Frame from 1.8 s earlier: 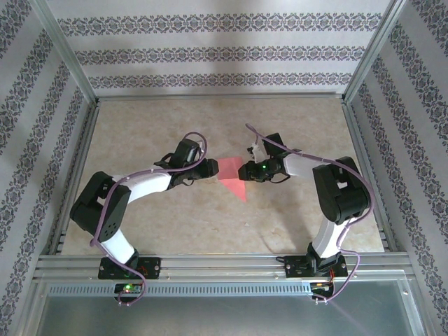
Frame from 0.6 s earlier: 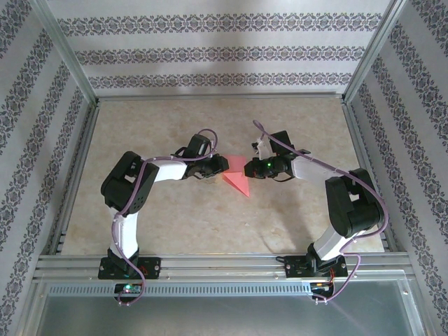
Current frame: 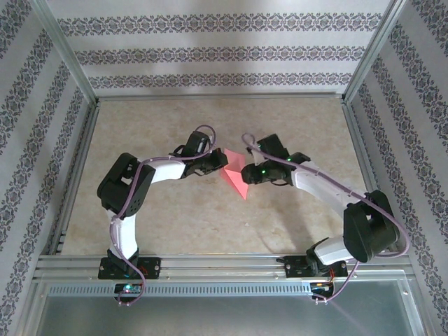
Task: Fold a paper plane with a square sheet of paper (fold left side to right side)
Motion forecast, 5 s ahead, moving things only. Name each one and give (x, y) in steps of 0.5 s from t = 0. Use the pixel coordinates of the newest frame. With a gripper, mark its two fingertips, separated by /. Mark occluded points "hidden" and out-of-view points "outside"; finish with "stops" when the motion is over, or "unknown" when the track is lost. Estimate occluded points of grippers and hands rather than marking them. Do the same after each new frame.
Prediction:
robot's left gripper: (227, 162)/(227, 162) (225, 163)/(225, 162) (225, 161)/(225, 161) (225, 162)/(225, 161) (225, 162)/(225, 161) (204, 157)/(210, 152) (193, 163)/(200, 157) (219, 165)/(228, 160) (223, 169)/(231, 164) (217, 165)/(226, 159) (224, 169)/(232, 165)
robot's right gripper: (245, 176)/(252, 175) (235, 193)/(244, 187) (236, 189)/(243, 183) (237, 187)/(242, 182) (239, 185)/(241, 184) (240, 185)/(241, 185) stops

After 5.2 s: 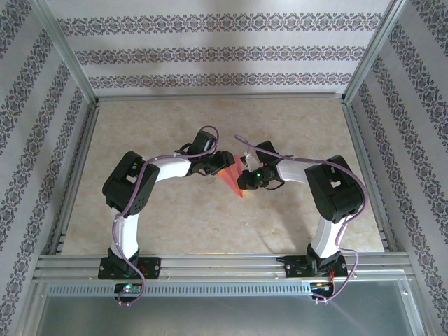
robot's right gripper: (238, 187)/(238, 187) (238, 187)/(239, 187) (236, 187)/(239, 187) (238, 182)/(243, 183) (235, 176)/(241, 177) (232, 181)/(236, 181) (233, 181)/(234, 181) (234, 179)/(238, 179) (240, 172)/(244, 173) (237, 174)/(240, 175) (239, 175)/(239, 175)

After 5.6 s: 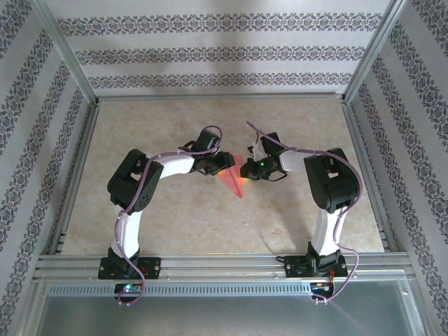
robot's left gripper: (224, 169)/(232, 165) (224, 169)/(234, 164) (221, 166)/(232, 161) (233, 163)/(234, 162) (232, 169)/(233, 169) stops
robot's right gripper: (240, 176)/(240, 176) (240, 176)/(240, 176) (239, 176)/(239, 176) (239, 176)/(239, 176) (238, 176)/(238, 176) (237, 176)/(238, 176) (240, 165)/(243, 166) (234, 180)/(235, 180) (233, 190)/(234, 190) (233, 192)/(233, 192) (232, 194)/(233, 194)

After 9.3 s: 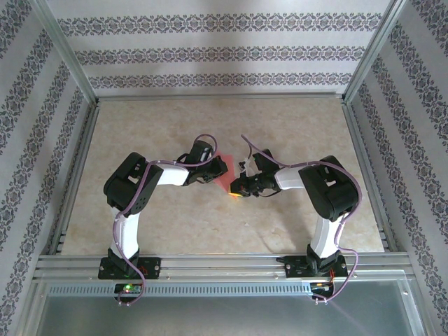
robot's right gripper: (228, 193)/(229, 193) (230, 192)/(230, 192) (228, 188)/(229, 188) (231, 191)/(231, 191) (231, 192)/(231, 192) (231, 193)/(231, 193) (232, 196)/(233, 196) (238, 201)/(238, 201) (231, 189)/(231, 189) stops

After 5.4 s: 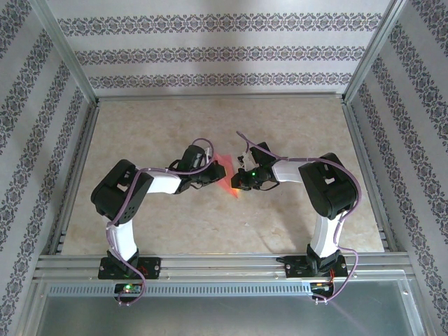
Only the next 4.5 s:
robot's left gripper: (226, 173)/(226, 173) (230, 177)/(231, 177) (231, 175)/(232, 175) (233, 173)/(233, 173) (229, 159)/(229, 159) (217, 143)/(217, 143) (224, 152)/(224, 152) (235, 159)/(235, 159) (233, 162)/(233, 162) (233, 162)/(233, 162)
robot's right gripper: (231, 187)/(231, 188) (231, 188)/(232, 188) (232, 188)/(232, 188) (232, 188)/(232, 188) (232, 187)/(232, 187) (232, 187)/(232, 187) (237, 188)/(238, 188) (238, 188)/(238, 188) (236, 178)/(236, 178) (231, 177)/(232, 177)

